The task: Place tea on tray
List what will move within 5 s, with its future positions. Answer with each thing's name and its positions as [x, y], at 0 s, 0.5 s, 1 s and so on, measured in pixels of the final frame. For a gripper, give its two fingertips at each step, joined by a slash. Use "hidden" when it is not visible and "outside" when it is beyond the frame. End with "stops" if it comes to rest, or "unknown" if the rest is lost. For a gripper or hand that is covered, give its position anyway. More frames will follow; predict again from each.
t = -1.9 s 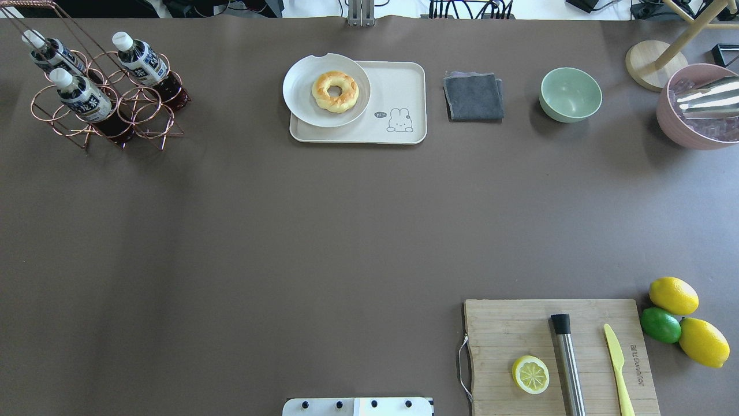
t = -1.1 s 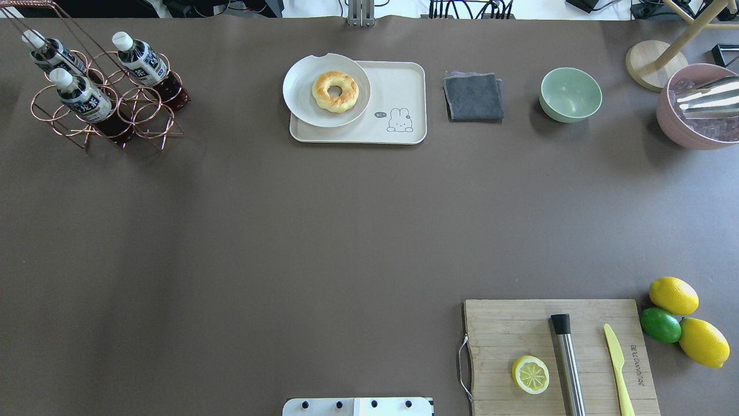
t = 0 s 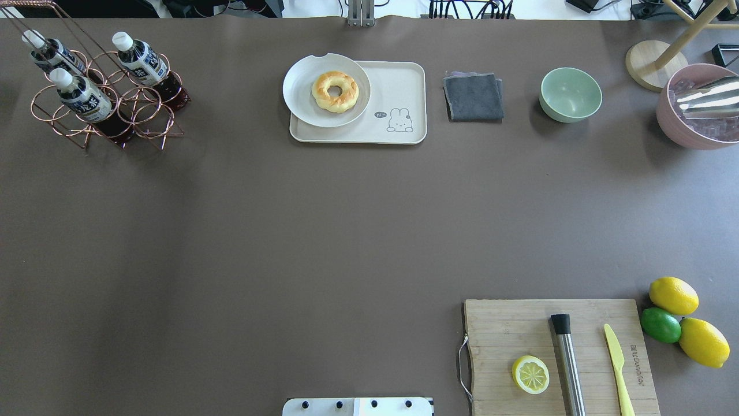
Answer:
robot's left gripper: outside outside outside outside/[11, 70] outside/[47, 72] [40, 85]/[82, 88] [52, 80]/[88, 83] [44, 69]/[81, 72] stops

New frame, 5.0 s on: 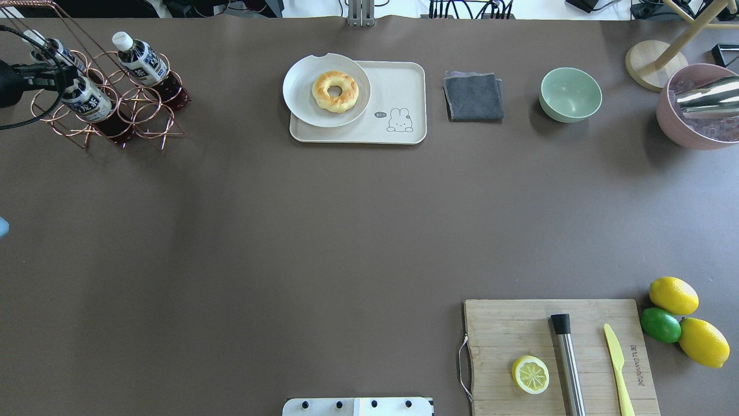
tea bottle with white cap: [91, 106] [90, 103] [73, 80] [57, 63] [111, 79] [221, 122] [317, 163] [344, 189] hidden hidden [353, 203]
robot's left gripper: [49, 67]/[76, 69] [55, 65]/[71, 66] [34, 35]/[51, 38] outside [39, 10]/[58, 11] [202, 68]/[221, 71] [303, 118]/[323, 120] [338, 152]/[357, 155] [348, 172]/[366, 175] [336, 171]/[375, 178] [305, 160]/[361, 169]
robot's right gripper: outside outside outside outside outside [628, 109]/[668, 97] [501, 116]/[543, 106] [474, 123]/[517, 112] [472, 123]/[515, 112] [471, 123]/[515, 112] [459, 120]/[503, 111]

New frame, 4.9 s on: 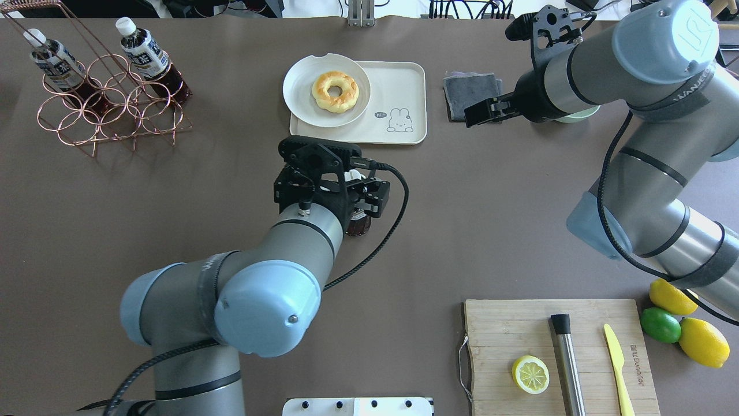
tea bottle with white cap: [353, 203] [353, 203] [353, 203] hidden hidden hidden hidden hidden hidden [364, 172] [381, 136]
robot's left gripper: [317, 163]/[372, 172] [246, 141]/[302, 149] [123, 132]/[178, 140] outside outside outside outside outside outside outside outside
robot's right gripper: [466, 121]/[510, 111] [413, 120]/[460, 114] [351, 135]/[403, 128] [317, 167]/[372, 156] [322, 185]/[373, 172] [329, 185]/[374, 173] [329, 185]/[373, 173] [331, 184]/[373, 172] [339, 180]/[363, 174] [341, 164]/[359, 159] [374, 93]/[393, 90]

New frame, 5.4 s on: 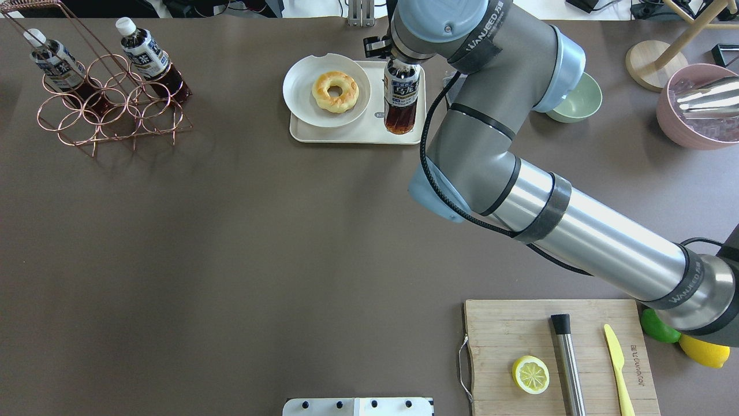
tea bottle with white cap: [402, 92] [400, 72] [401, 69] stops
robot's right gripper: [392, 53]/[410, 50] [391, 32]/[407, 30] [393, 29]/[409, 27] [393, 28]/[411, 25] [387, 10]/[432, 6] outside [625, 40]/[673, 39] outside outside outside outside

